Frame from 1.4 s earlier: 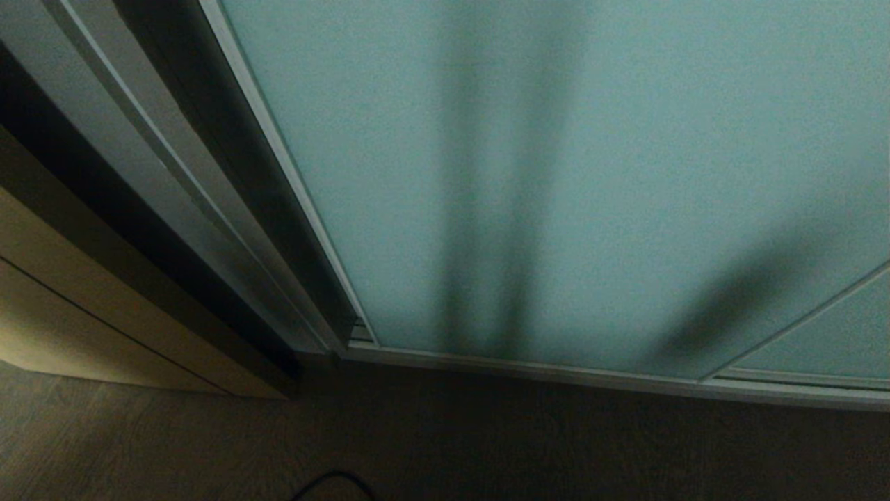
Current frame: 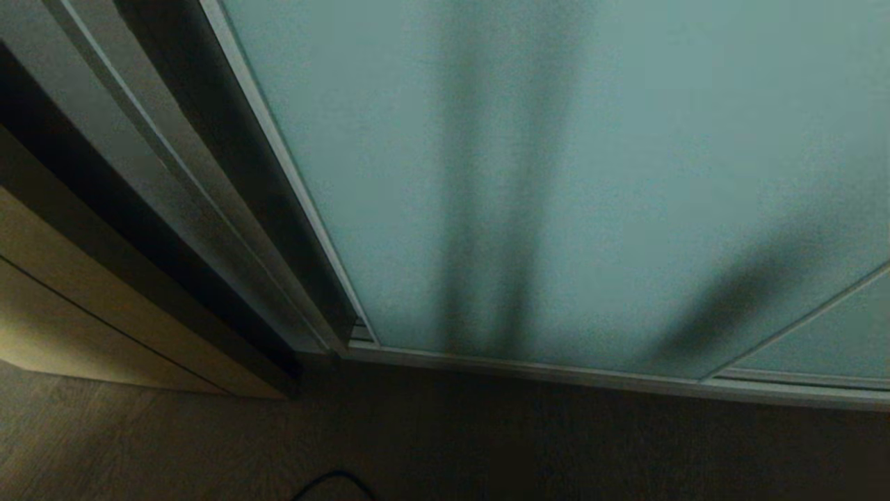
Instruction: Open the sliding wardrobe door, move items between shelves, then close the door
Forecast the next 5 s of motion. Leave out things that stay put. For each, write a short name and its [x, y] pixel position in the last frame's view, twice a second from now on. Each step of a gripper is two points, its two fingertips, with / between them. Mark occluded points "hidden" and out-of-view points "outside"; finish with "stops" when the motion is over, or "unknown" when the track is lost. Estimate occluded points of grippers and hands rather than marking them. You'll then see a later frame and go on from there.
pale blue sliding wardrobe door: [567, 170] [567, 170] [567, 170] [567, 170] [567, 170] [567, 170] [569, 170] [586, 172] [622, 178] [666, 185] [708, 192]

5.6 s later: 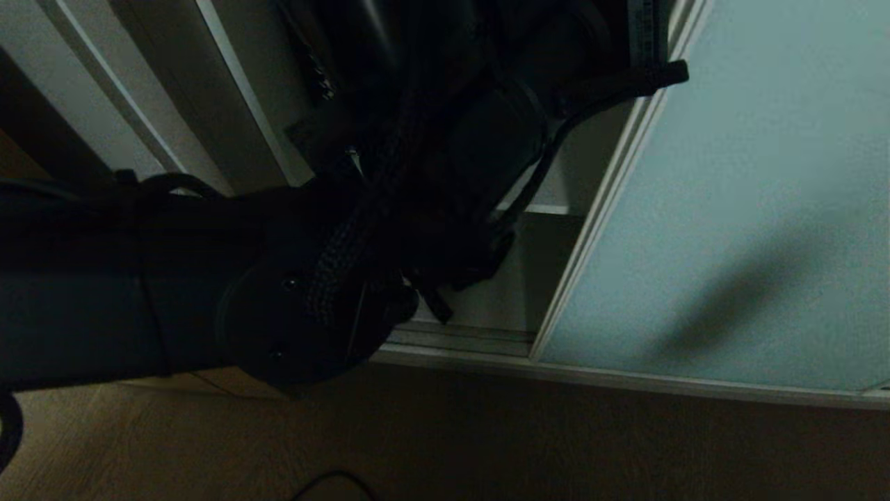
pale blue sliding wardrobe door: [750, 207] [771, 225] [784, 240] [790, 256] [796, 271] [799, 280] [802, 285] stops
robot's left gripper: outside outside outside outside outside outside [3, 468]/[5, 468] outside outside stops

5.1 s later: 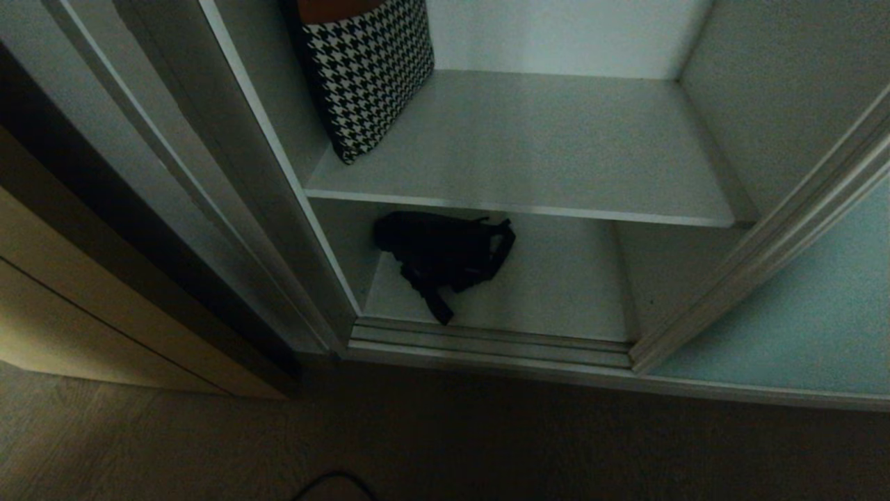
pale blue sliding wardrobe door: [804, 288] [808, 294] [813, 302] [817, 300] [820, 298] [820, 302] [821, 353] [820, 366] stops
black bag with straps: [444, 253] [443, 234] [442, 207] [439, 178] [438, 165] [438, 164] [435, 196] [434, 205] stops

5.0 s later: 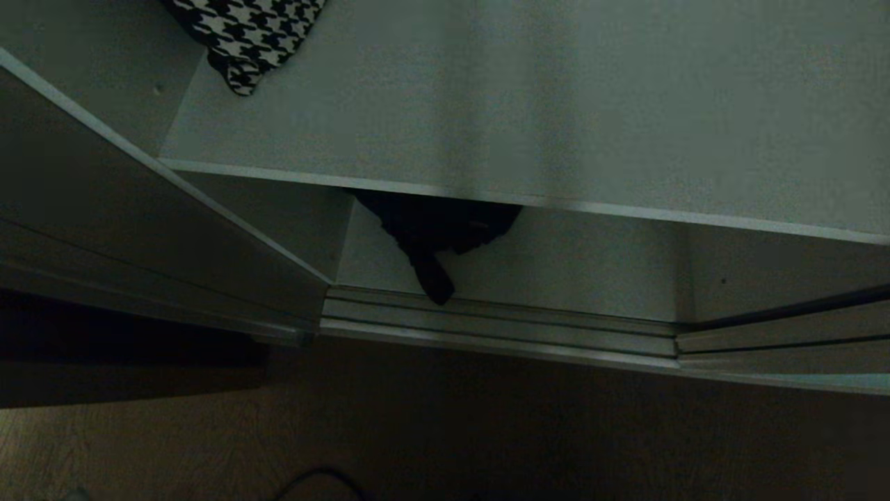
robot's left gripper: outside outside outside [399, 392]/[400, 392] [417, 314]/[420, 312] [425, 272]/[450, 254] [417, 255]/[451, 237] [413, 238]/[450, 229] [413, 229]/[444, 225] [425, 235]/[444, 233] [431, 235]/[452, 232]

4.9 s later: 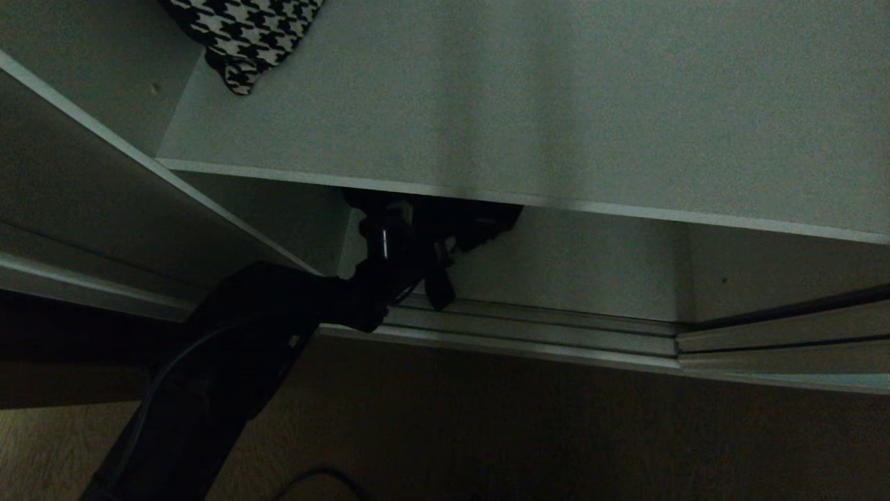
pale blue sliding wardrobe door: [820, 366] [820, 366] [820, 366] [820, 366] [820, 366] [820, 366] [820, 366] [820, 349] [820, 307] [818, 288] [818, 284]
black bag with straps: [434, 210] [435, 231] [432, 247] [426, 271] [406, 310] [394, 321] [386, 330] [384, 310] [366, 289] [325, 328] [335, 331]
robot's left gripper: [432, 236]/[452, 233] [430, 257]/[452, 253] [447, 264]/[449, 264] [430, 261]/[433, 261] [410, 270]/[413, 269] [362, 291]/[365, 291] [324, 312]/[327, 313] [318, 255]/[321, 255] [325, 258]/[328, 259] [314, 239]/[317, 240] [293, 269]/[296, 270]

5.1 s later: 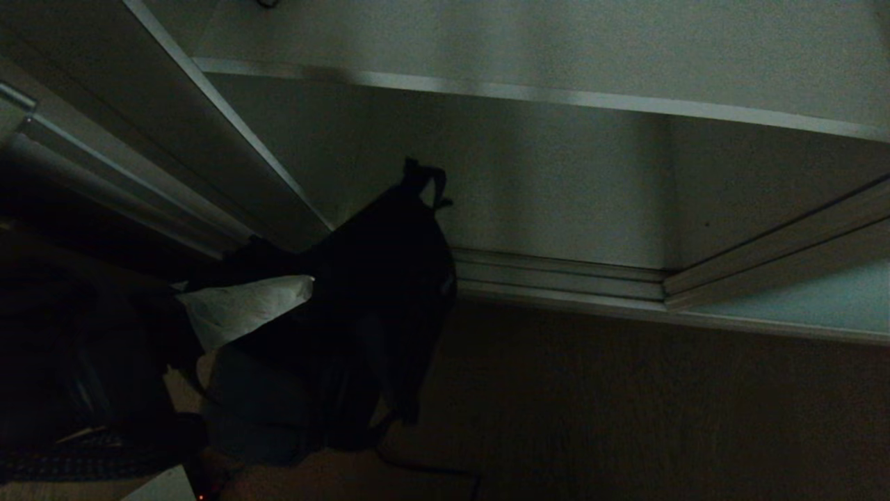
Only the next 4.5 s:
black bag with straps: [338, 330] [300, 377] [323, 339] [287, 413] [303, 369] [283, 342] [263, 314] [266, 281] [357, 222] [447, 164]
robot's left gripper: [289, 269]/[292, 271] [275, 277]/[278, 279] [268, 302]/[270, 304] [259, 299]/[261, 302] [251, 251]/[252, 253] [288, 183]/[291, 184] [282, 81]/[285, 81] outside outside outside

